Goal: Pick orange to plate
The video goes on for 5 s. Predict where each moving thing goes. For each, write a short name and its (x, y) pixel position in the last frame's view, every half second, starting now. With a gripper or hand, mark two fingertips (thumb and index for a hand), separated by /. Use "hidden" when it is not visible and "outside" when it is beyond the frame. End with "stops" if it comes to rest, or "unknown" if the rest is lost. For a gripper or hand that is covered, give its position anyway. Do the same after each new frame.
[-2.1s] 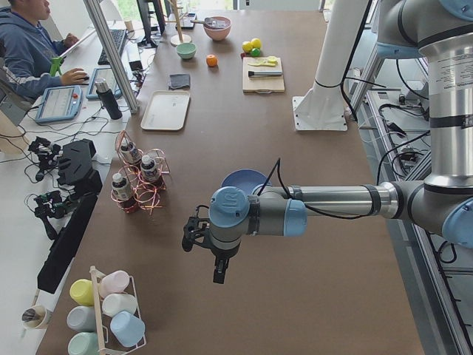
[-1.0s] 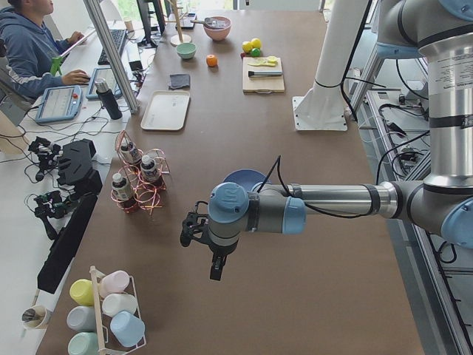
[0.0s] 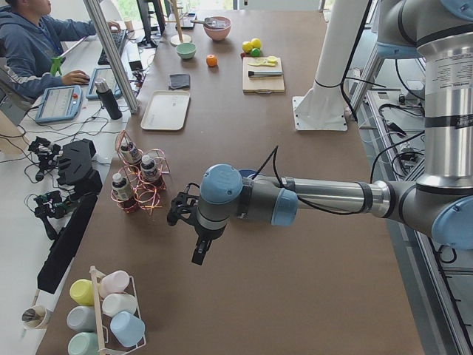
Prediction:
blue plate: (247, 189) (247, 189) (247, 189) (247, 189) (247, 189) (247, 189) (247, 188) (247, 185) (242, 172) (232, 139) (227, 115)
robot's left gripper: (199, 258)/(210, 231) (194, 248)/(207, 223) (203, 225)/(213, 203) (224, 221)/(231, 200) (234, 222)/(239, 202) (237, 220)/(242, 203) (239, 220)/(243, 206) (240, 212)/(241, 209) (236, 197)/(236, 196) (223, 156)/(224, 155) (225, 128)/(225, 128)
robot's right gripper: (247, 4)/outside (242, 4)/outside (236, 13)/(236, 6) (236, 25)/(236, 19) stops

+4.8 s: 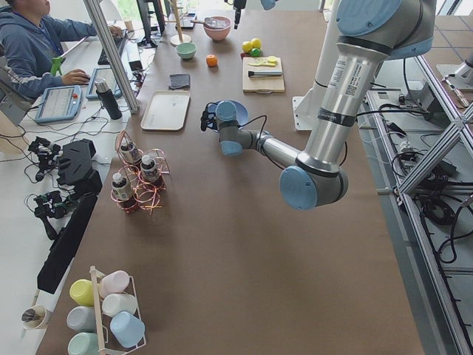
robot's left gripper: (223, 136)/(223, 135) (227, 123)/(227, 122) (224, 127)/(225, 120) (209, 142)/(211, 125) (196, 184)/(203, 164) (200, 234)/(211, 210) (204, 242)/(215, 218) (205, 242)/(216, 218) (210, 247)/(222, 223) stops
robot's right gripper: (236, 28)/(236, 22) (236, 28)/(236, 22) (236, 29)/(236, 22) (227, 37)/(227, 30) (220, 50)/(220, 41) (211, 58)/(211, 49) (209, 62)/(210, 53) (211, 62)/(211, 54) stops

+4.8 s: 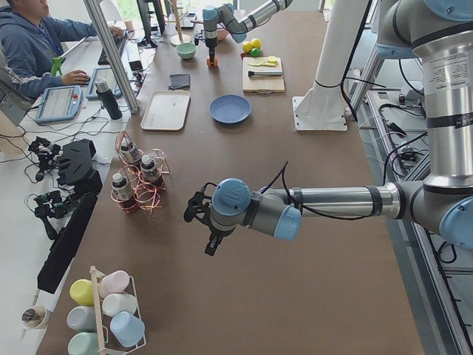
orange: (212, 62) (212, 70) (212, 78) (217, 88) (224, 99) (230, 108) stops
hand on the right: (117, 33)/(123, 35) (116, 33)/(122, 34) (115, 33)/(121, 33) (115, 33)/(121, 33) (115, 33)/(122, 33) (115, 32)/(121, 33) (113, 28)/(118, 30) (105, 28)/(110, 30) (91, 33)/(96, 33) (80, 37)/(84, 36) (80, 38)/(85, 36)
robot's left gripper: (212, 248)/(224, 224) (212, 248)/(224, 224) (212, 248)/(224, 224) (212, 248)/(224, 224) (212, 248)/(224, 224) (212, 249)/(224, 224) (215, 257)/(225, 232) (215, 260)/(225, 235) (211, 259)/(223, 234) stops
robot's right gripper: (212, 65)/(212, 56) (212, 66)/(212, 59) (209, 77)/(211, 70) (219, 101)/(224, 94) (227, 113)/(232, 105) (225, 111)/(230, 101) (217, 82)/(221, 72) (219, 45)/(218, 36) (229, 19)/(226, 12) (244, 6)/outside (248, 6)/outside

